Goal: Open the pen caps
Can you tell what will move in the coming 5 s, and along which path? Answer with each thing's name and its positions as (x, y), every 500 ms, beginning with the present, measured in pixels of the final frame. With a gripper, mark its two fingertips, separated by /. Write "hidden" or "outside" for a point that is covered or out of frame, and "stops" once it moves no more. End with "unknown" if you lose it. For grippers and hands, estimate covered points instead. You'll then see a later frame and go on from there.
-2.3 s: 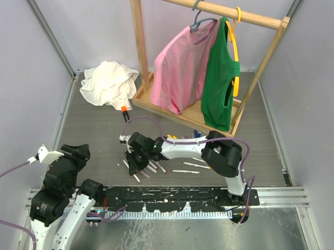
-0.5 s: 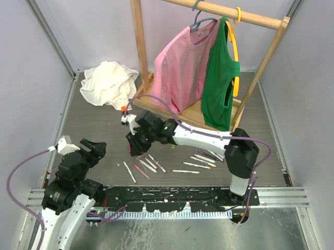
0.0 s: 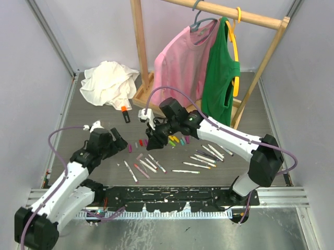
black highlighter body with orange tip: (126, 116) (126, 116) (126, 116) (126, 116) (125, 118) (131, 122) (140, 130) (149, 136) (152, 136) (153, 136) (155, 132)
orange highlighter cap: (124, 109) hidden hidden hidden hidden (129, 114) (135, 120) (143, 126) (146, 127) (146, 129) (148, 125)
robot's left gripper: (113, 150)/(126, 143) (119, 117)/(131, 112) (121, 115)/(131, 113) (123, 116)/(129, 115) (123, 119)/(127, 118) (127, 117)/(130, 116) (141, 130)/(143, 130) (149, 136)/(152, 135) (151, 135)/(153, 134) (152, 136)/(155, 134) (145, 133)/(154, 131)
robot's right gripper: (147, 149)/(147, 145) (155, 146)/(157, 135) (157, 145)/(159, 134) (157, 145)/(159, 134) (156, 146)/(158, 135) (157, 146)/(158, 136) (158, 143)/(160, 131) (155, 143)/(158, 131) (153, 146)/(157, 135) (155, 142)/(155, 140) (156, 139)/(157, 138)

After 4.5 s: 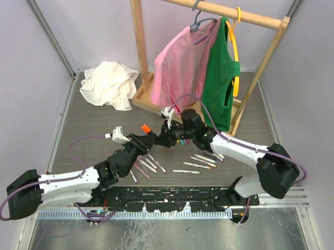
black highlighter body with orange tip: (153, 136) (155, 132) (157, 133) (158, 134) (158, 135) (158, 135) (158, 135) (160, 136) (162, 137) (158, 130) (158, 139)
orange highlighter cap: (146, 129) (148, 125) (149, 126) (149, 127) (149, 128) (149, 128) (150, 129) (151, 129) (154, 129) (149, 121) (119, 88)
robot's left gripper: (152, 135)/(155, 134) (145, 133)/(154, 131) (144, 125)/(151, 131) (151, 126)/(154, 133) (152, 126)/(154, 129) (151, 126)/(153, 129) (152, 126)/(152, 127) (155, 128)/(156, 129) (156, 127)/(157, 128) (150, 117)/(151, 118) (120, 79)/(120, 80)
robot's right gripper: (155, 142)/(155, 140) (156, 139)/(157, 138) (159, 141)/(158, 139) (160, 142)/(159, 141) (160, 143)/(159, 141) (160, 143)/(159, 141) (160, 143)/(159, 142) (161, 145)/(159, 141) (160, 143)/(159, 141) (155, 133)/(154, 131) (157, 145)/(156, 143)

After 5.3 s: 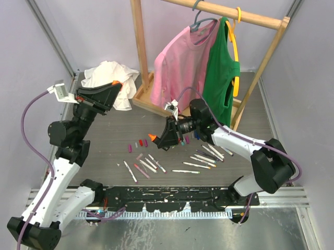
black highlighter body with orange tip: (159, 142) (158, 142) (157, 143) (152, 149) (133, 161) (124, 170) (121, 173) stops
orange highlighter cap: (117, 85) (120, 132) (116, 149) (116, 147) (116, 147) hidden hidden hidden (116, 147) stops
robot's left gripper: (119, 82)/(120, 83) (125, 136)/(127, 135) (115, 151)/(117, 149) (112, 147)/(117, 143) (97, 140)/(105, 132) (75, 152)/(86, 141) (75, 154)/(86, 143) (78, 154)/(89, 143) (86, 148)/(98, 141) (108, 126)/(120, 121) (100, 87)/(112, 88)
robot's right gripper: (158, 146)/(157, 145) (157, 147)/(156, 146) (155, 148)/(155, 146) (152, 152)/(152, 150) (133, 166)/(134, 165) (118, 174)/(121, 173) (118, 175)/(124, 172) (114, 169)/(120, 165) (139, 150)/(142, 139) (179, 118)/(188, 96) (207, 82)/(230, 60)

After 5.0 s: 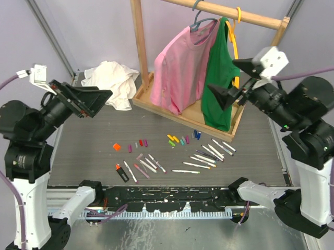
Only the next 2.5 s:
robot's right gripper: (208, 82)/(231, 60) (235, 63)/(266, 49) (236, 62)/(268, 49) stops

